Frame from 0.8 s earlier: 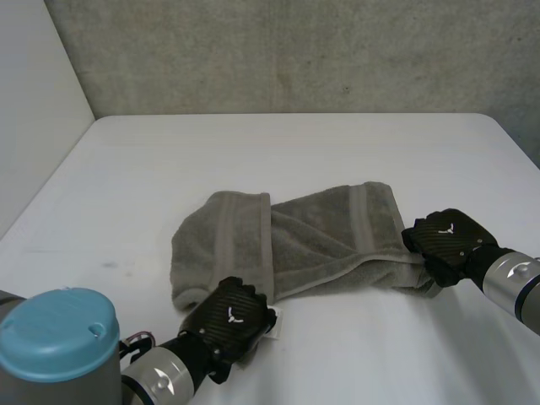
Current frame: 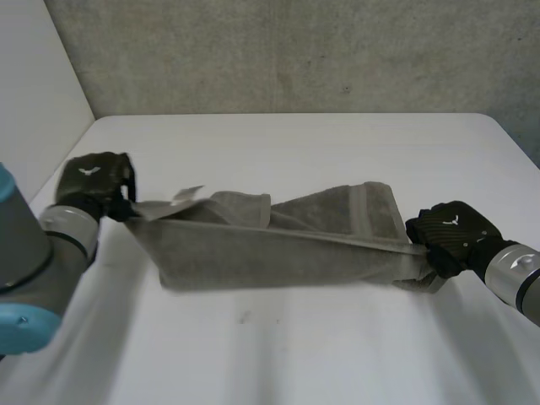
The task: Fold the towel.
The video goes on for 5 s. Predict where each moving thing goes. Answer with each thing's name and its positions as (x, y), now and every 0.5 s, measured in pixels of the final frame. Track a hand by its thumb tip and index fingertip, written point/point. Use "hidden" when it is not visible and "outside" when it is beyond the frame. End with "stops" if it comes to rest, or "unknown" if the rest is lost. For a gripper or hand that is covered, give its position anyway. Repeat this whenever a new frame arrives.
gray towel: (287, 240) (289, 235) (291, 230) (301, 215) (317, 211) (312, 212) (300, 213) (289, 215) (285, 166) (283, 105) (299, 184)
left robot hand: (130, 214)/(133, 201) (150, 231)/(164, 198) (171, 248)/(195, 195) (175, 251)/(195, 210) (175, 254)/(189, 228) (159, 222)/(172, 198) (139, 180)/(152, 156) (119, 138)/(132, 115) (135, 131)/(148, 112) (160, 133)/(172, 118) (152, 212)/(166, 198)
right robot hand: (429, 256)/(412, 236) (428, 223)/(413, 204) (427, 189)/(414, 173) (427, 139)/(416, 124) (446, 117)/(437, 102) (462, 112)/(450, 96) (474, 110)/(460, 92) (487, 107)/(470, 89) (459, 106)/(442, 86) (420, 105)/(405, 83) (462, 211)/(441, 192)

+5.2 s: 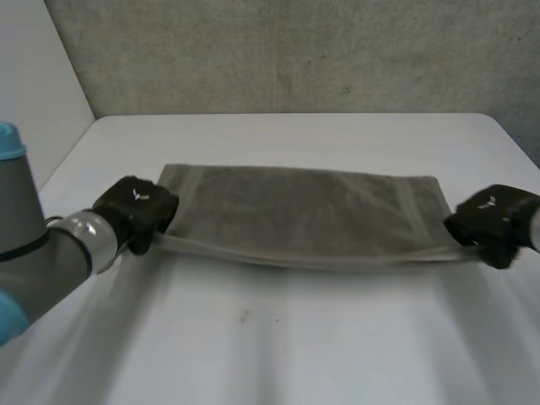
gray towel: (305, 216) (313, 228) (316, 223) (315, 219) (314, 220) (338, 224) (345, 228) (314, 231) (310, 234) stops
left robot hand: (148, 243)/(164, 230) (182, 209)/(196, 193) (202, 188)/(215, 171) (197, 190)/(223, 147) (199, 211)/(228, 144) (203, 220)/(229, 145) (201, 206)/(225, 124) (216, 189)/(241, 104) (261, 205)/(292, 126) (281, 235)/(310, 168) (253, 237)/(268, 175)
right robot hand: (479, 253)/(456, 236) (466, 233)/(444, 212) (447, 203)/(428, 178) (449, 192)/(428, 145) (453, 233)/(432, 190) (495, 249)/(477, 221) (433, 202)/(411, 174) (288, 223)/(269, 196) (327, 268)/(303, 221) (404, 282)/(371, 227) (394, 269)/(368, 239)

